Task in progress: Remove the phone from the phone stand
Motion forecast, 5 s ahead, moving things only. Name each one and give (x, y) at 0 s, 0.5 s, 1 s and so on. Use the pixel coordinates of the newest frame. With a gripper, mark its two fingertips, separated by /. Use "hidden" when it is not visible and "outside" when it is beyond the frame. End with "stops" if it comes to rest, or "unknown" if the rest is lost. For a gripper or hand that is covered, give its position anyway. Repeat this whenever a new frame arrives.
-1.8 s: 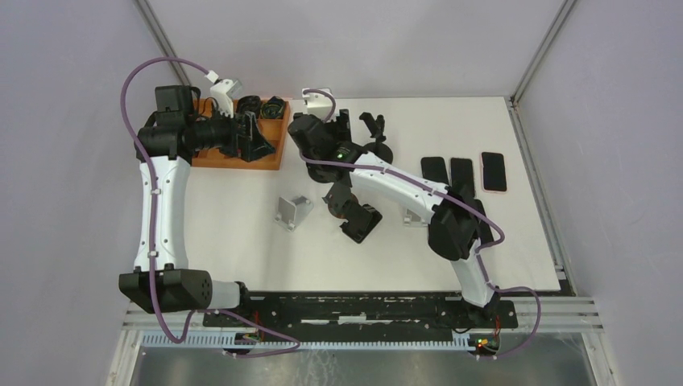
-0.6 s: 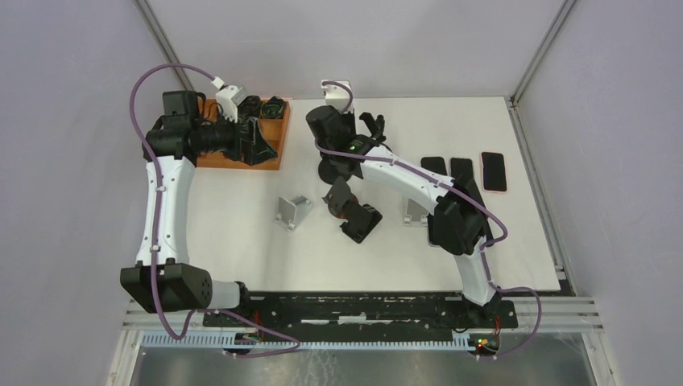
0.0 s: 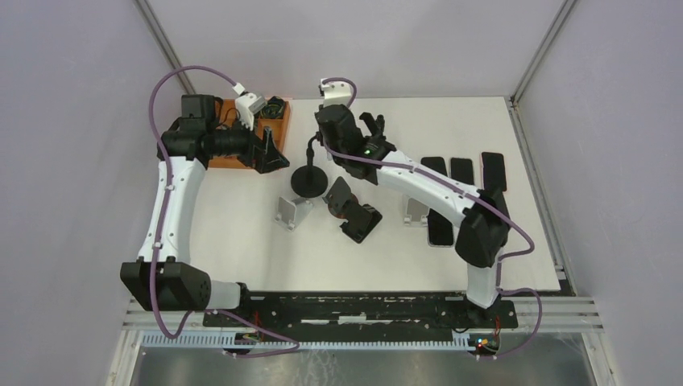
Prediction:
light blue phone: hidden (314, 124) (310, 141) (307, 145) (307, 149) (307, 150) (304, 147) (311, 141) (331, 136) (342, 138) (345, 136)
black round-base clamp phone stand: (313, 162) (287, 163) (291, 178) (292, 182) (288, 187) (284, 188) (287, 184) (296, 177) (306, 167) (309, 167) (311, 164)
robot's left gripper: (271, 151)/(289, 162) (288, 152)/(301, 166) (295, 163)/(297, 165) (295, 168)/(297, 171) (293, 168)/(295, 171) (292, 170)/(294, 173) (290, 168)/(293, 171) (295, 158)/(297, 162) (308, 149)/(310, 153) (318, 156)/(321, 159) (320, 151)/(323, 155)
robot's right gripper: (327, 122)/(330, 121) (314, 115)/(318, 115) (312, 134)/(315, 134) (299, 131)/(310, 131) (301, 136)/(315, 136) (309, 137)/(312, 138) (301, 134)/(303, 134) (312, 122)/(315, 121) (331, 116)/(334, 116) (349, 128)/(351, 127) (356, 122)/(359, 121)

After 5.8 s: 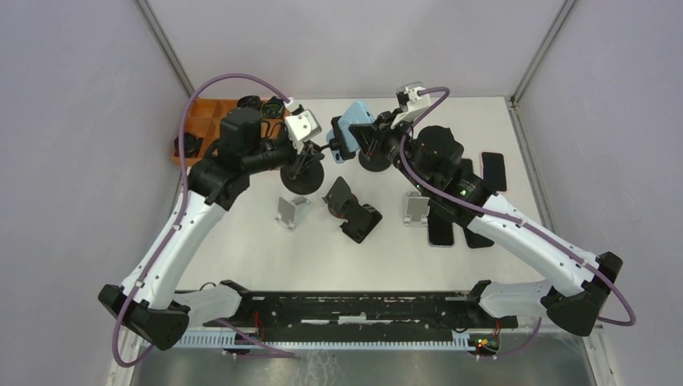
light blue phone: (350, 132) (346, 135) (348, 137) (338, 143) (331, 140) (328, 137) (333, 143) (344, 149) (390, 145) (422, 147) (455, 152)
black round-base clamp phone stand: (314, 160) (301, 169) (301, 172) (305, 178) (301, 177) (299, 180) (296, 183) (295, 191) (269, 190) (286, 156) (301, 126)
robot's left gripper: (318, 149)/(321, 153) (311, 156)/(314, 160) (315, 157)/(317, 162) (312, 169)/(314, 173) (300, 168)/(312, 185) (309, 176)/(311, 180) (308, 177)/(311, 181) (316, 182)/(318, 187) (290, 176)/(292, 183) (297, 133)/(301, 138) (314, 112)/(318, 114)
robot's right gripper: (355, 122)/(358, 121) (350, 127)/(353, 125) (357, 129)/(359, 128) (341, 138)/(344, 137) (333, 122)/(336, 122) (328, 129)/(331, 128) (340, 137)/(342, 136) (352, 142)/(354, 141) (393, 138)/(396, 137) (413, 128)/(416, 127) (459, 141)/(463, 141)

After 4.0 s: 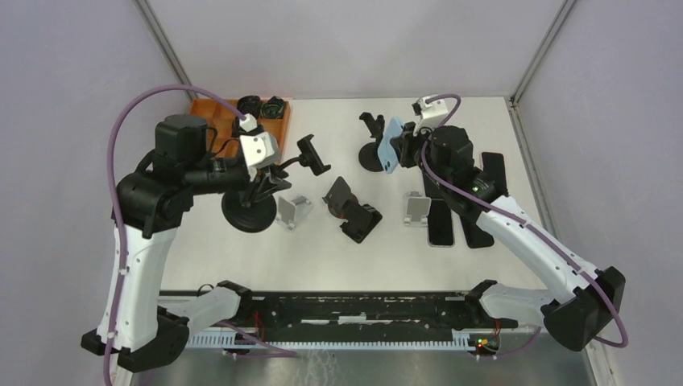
light blue phone: (391, 145) (423, 147) (455, 153) (505, 208) (504, 218) stops
black round-base clamp phone stand: (269, 190) (286, 156) (301, 126) (317, 127) (318, 145) (318, 152) stops
robot's left gripper: (290, 177)/(292, 183) (297, 132)/(301, 137) (314, 112)/(318, 114) (326, 114)/(330, 115) (325, 131)/(328, 133) (314, 134)/(334, 142) (294, 129)/(313, 135) (277, 134)/(296, 140) (276, 130)/(294, 137) (233, 148)/(256, 151) (234, 166)/(258, 167)
robot's right gripper: (393, 138)/(396, 138) (414, 128)/(417, 127) (459, 141)/(463, 142) (511, 193)/(514, 194) (514, 214)/(517, 214) (516, 213)/(519, 213) (504, 210)/(512, 211) (481, 192)/(503, 196) (467, 175)/(496, 184) (478, 173)/(508, 186) (476, 193)/(506, 204)

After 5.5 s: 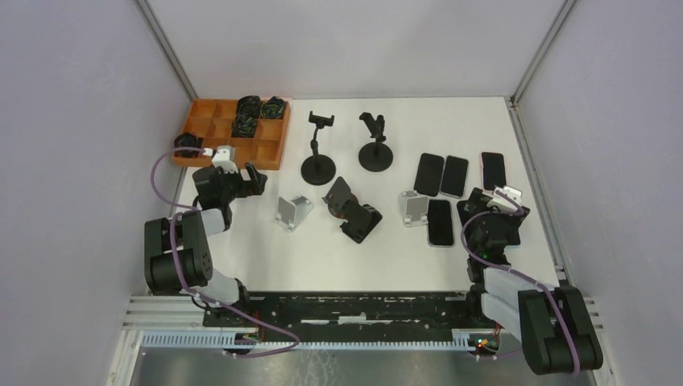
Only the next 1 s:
robot's left gripper: (243, 176)/(266, 176) (256, 184)/(280, 188) (252, 181)/(277, 184)
robot's right gripper: (482, 190)/(513, 202) (470, 177)/(504, 184) (470, 184)/(503, 189)

